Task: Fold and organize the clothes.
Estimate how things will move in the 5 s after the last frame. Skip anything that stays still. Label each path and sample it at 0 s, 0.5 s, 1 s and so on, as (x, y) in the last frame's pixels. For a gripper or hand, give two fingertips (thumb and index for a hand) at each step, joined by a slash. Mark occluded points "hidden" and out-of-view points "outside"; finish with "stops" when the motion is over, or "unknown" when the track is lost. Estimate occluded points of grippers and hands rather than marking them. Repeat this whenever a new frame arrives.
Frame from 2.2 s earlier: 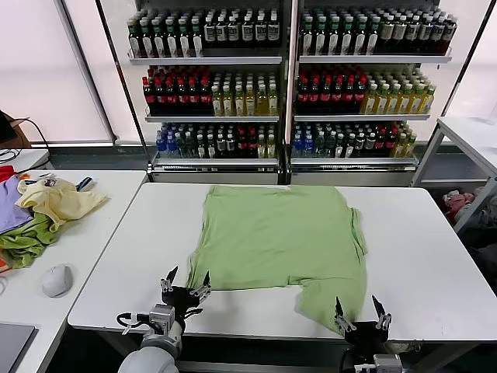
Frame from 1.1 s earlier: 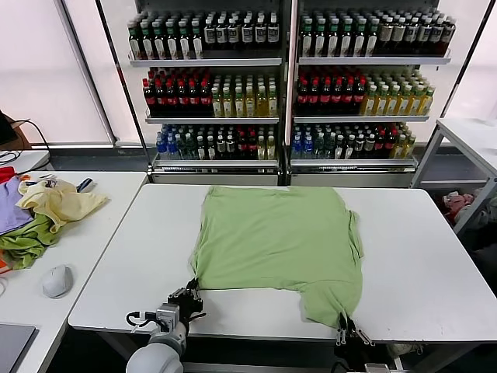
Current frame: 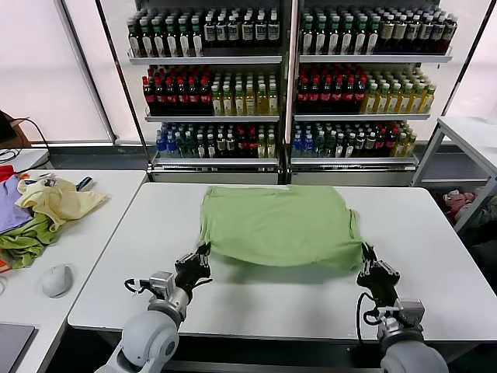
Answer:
light green polo shirt: (280, 226) (280, 220) (279, 220) (279, 220) (279, 220) (279, 221) (279, 226) (280, 241) (279, 253) (276, 255) (274, 256)
human hand: outside outside outside (494, 162)/(488, 166) (493, 167)/(487, 172) (492, 173)/(484, 179) outside outside outside outside outside
robot's left gripper: (207, 242)/(209, 242) (212, 228)/(213, 228) (205, 226)/(210, 227) (188, 228)/(209, 231) (191, 234)/(210, 237) (202, 241)/(206, 242) (201, 246)/(203, 247) (194, 262)/(197, 263) (178, 274)/(190, 276) (167, 258)/(196, 264) (178, 222)/(206, 226)
robot's right gripper: (363, 232)/(360, 232) (354, 217)/(351, 218) (343, 221)/(338, 222) (363, 227)/(340, 230) (365, 245)/(341, 245) (352, 253)/(346, 253) (353, 257)/(351, 257) (361, 274)/(358, 274) (376, 272)/(359, 274) (378, 244)/(345, 246) (352, 209)/(323, 211)

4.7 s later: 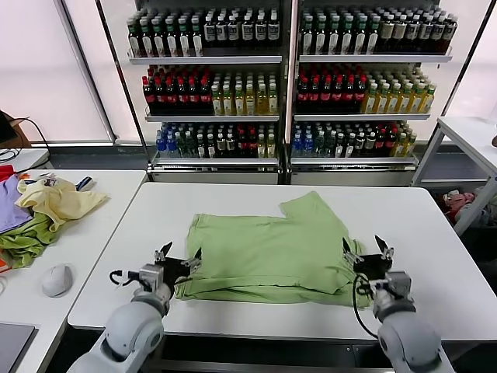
light green polo shirt: (274, 256) (274, 256) (274, 256) (274, 255) (272, 253) (269, 252) (268, 255) (269, 263) (269, 265) stops
human hand: outside (493, 129)/(467, 152) (487, 134)/(463, 158) (483, 139)/(464, 165) outside outside outside outside outside outside outside
robot's left gripper: (170, 241)/(200, 246) (184, 212)/(212, 215) (189, 212)/(214, 214) (193, 218)/(210, 219) (204, 222)/(207, 222) (205, 216)/(206, 216) (198, 211)/(200, 211) (197, 234)/(199, 234) (192, 246)/(203, 248) (176, 243)/(205, 247) (169, 264)/(201, 265)
robot's right gripper: (365, 226)/(334, 228) (344, 197)/(317, 199) (335, 193)/(311, 194) (322, 203)/(307, 203) (313, 206)/(311, 206) (316, 193)/(314, 193) (324, 194)/(322, 194) (334, 226)/(332, 226) (340, 245)/(331, 245) (352, 246)/(326, 248) (357, 259)/(327, 260)

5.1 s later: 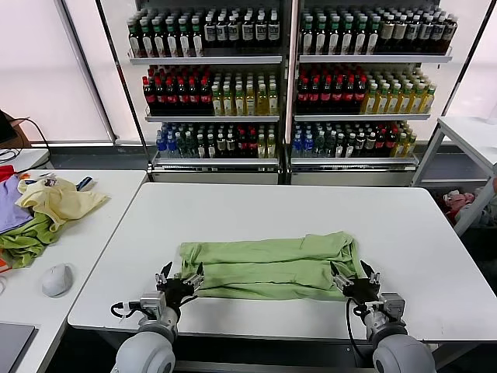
light green polo shirt: (269, 268) (269, 268) (267, 267) (250, 265) (230, 260) (214, 255) (229, 256) (239, 258) (241, 258) stops
human hand: outside (494, 185)/(485, 191) (492, 174)/(481, 200) (493, 150)/(469, 176) (488, 146)/(472, 165) (481, 154)/(483, 163) (482, 155)/(485, 164) (485, 158)/(486, 167) (489, 164)/(486, 173) (493, 171)/(487, 179) (495, 181)/(490, 189)
robot's left gripper: (170, 264)/(201, 264) (171, 263)/(201, 261) (179, 264)/(195, 263) (176, 262)/(179, 261) (128, 240)/(130, 240) (146, 216)/(148, 215) (209, 220)/(210, 219) (251, 227)/(255, 226) (256, 231)/(276, 230) (210, 234)/(239, 235) (194, 250)/(216, 252)

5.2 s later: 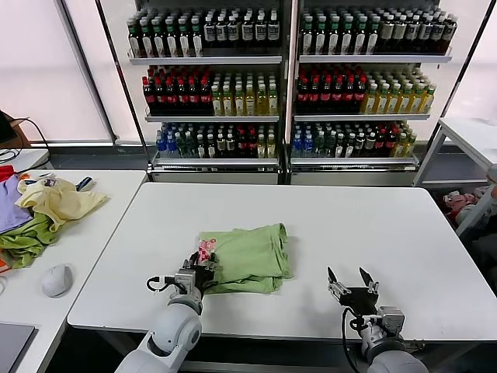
light green polo shirt: (244, 260) (242, 259) (198, 245) (173, 233) (216, 227) (253, 233) (261, 241) (261, 241) (263, 239) (291, 230) (297, 229)
human hand: (495, 185)/(492, 192) (490, 155)/(489, 180) (493, 160)/(490, 177) (495, 166)/(490, 176) (495, 166)/(490, 176) (495, 166)/(490, 176) (495, 166)/(489, 176) (495, 166)/(489, 176) (495, 166)/(489, 176) (495, 166)/(489, 176) (489, 161)/(484, 171)
robot's left gripper: (196, 254)/(212, 255) (205, 257)/(207, 257) (180, 236)/(182, 235) (146, 197)/(148, 196) (223, 202)/(225, 202) (283, 210)/(294, 209) (251, 206)/(280, 208) (196, 220)/(227, 222) (186, 232)/(218, 235) (184, 236)/(217, 240) (185, 234)/(218, 239)
robot's right gripper: (355, 268)/(325, 267) (355, 266)/(324, 266) (356, 262)/(325, 262) (354, 260)/(323, 259) (355, 256)/(323, 255) (357, 251)/(326, 250) (343, 245)/(313, 243) (314, 234)/(287, 233) (301, 234)/(286, 233) (320, 223)/(317, 223) (349, 207)/(334, 208)

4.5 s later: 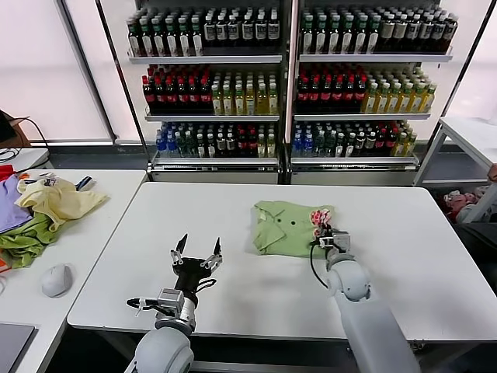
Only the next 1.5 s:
light green polo shirt: (293, 229) (298, 229) (303, 228) (303, 228)
human hand: (495, 166)/(489, 176) (489, 161)/(483, 171) (483, 156)/(478, 166) (485, 158)/(481, 169)
robot's right gripper: (322, 222)/(320, 222) (350, 207)/(334, 208) (377, 222)/(343, 224) (376, 240)/(341, 241)

